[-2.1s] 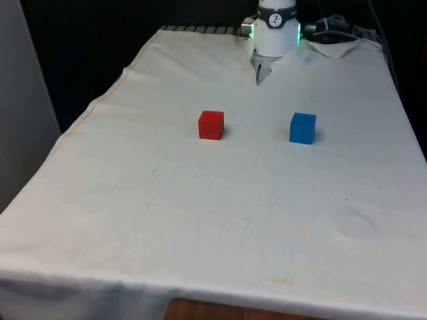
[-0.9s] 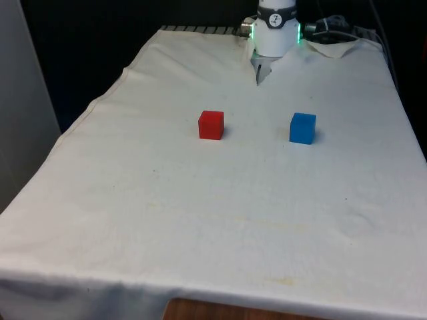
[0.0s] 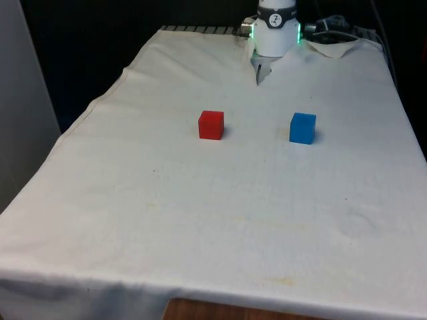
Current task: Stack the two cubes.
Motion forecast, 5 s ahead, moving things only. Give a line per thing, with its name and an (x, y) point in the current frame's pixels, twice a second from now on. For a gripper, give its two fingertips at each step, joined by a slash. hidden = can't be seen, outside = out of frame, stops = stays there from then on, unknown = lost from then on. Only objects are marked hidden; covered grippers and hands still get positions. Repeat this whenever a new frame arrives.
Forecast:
black two-finger gripper: outside (298, 16)/(350, 18) (304, 41)/(354, 43) (308, 59)/(357, 62) (306, 77)/(353, 80) (295, 91)/(340, 93) (295, 101)/(339, 104) (294, 111)/(337, 113) (293, 115)/(336, 118) (293, 120)/(335, 122) (291, 116)/(333, 120)

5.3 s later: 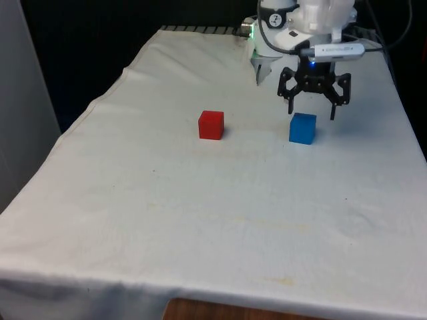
blue cube: (303, 129) (303, 129) (303, 129) (303, 129) (303, 129) (302, 124) (297, 112) (290, 101) (282, 94) (273, 94) (263, 92)
black two-finger gripper: (290, 113)/(332, 119) (280, 113)/(322, 121) (282, 120)/(321, 127) (285, 128)/(322, 133) (289, 134)/(320, 138) (289, 129)/(316, 133) (284, 117)/(311, 121) (277, 107)/(304, 111) (269, 101)/(297, 104) (260, 101)/(288, 104) (250, 99)/(277, 102)

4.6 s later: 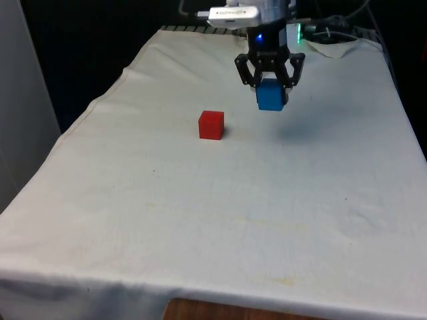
blue cube: (270, 95) (260, 91) (256, 90) (249, 92) (223, 103) (207, 102) (205, 103) (206, 104) stops
black two-finger gripper: (258, 102)/(286, 104) (248, 98)/(274, 101) (243, 97)/(269, 99) (237, 98)/(263, 101) (211, 109)/(236, 113) (196, 108)/(220, 113) (194, 108)/(218, 114) (195, 110)/(219, 115) (195, 111)/(219, 116) (190, 107)/(223, 113) (189, 101)/(226, 108)

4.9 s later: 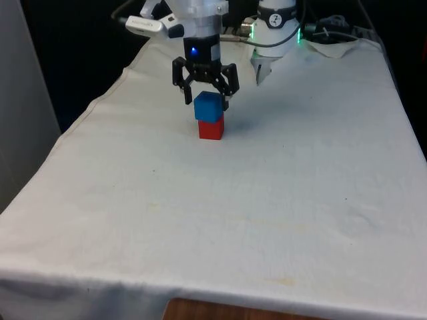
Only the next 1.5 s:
black two-finger gripper: (188, 103)/(225, 110) (191, 93)/(230, 98) (194, 82)/(235, 86) (196, 76)/(238, 79)

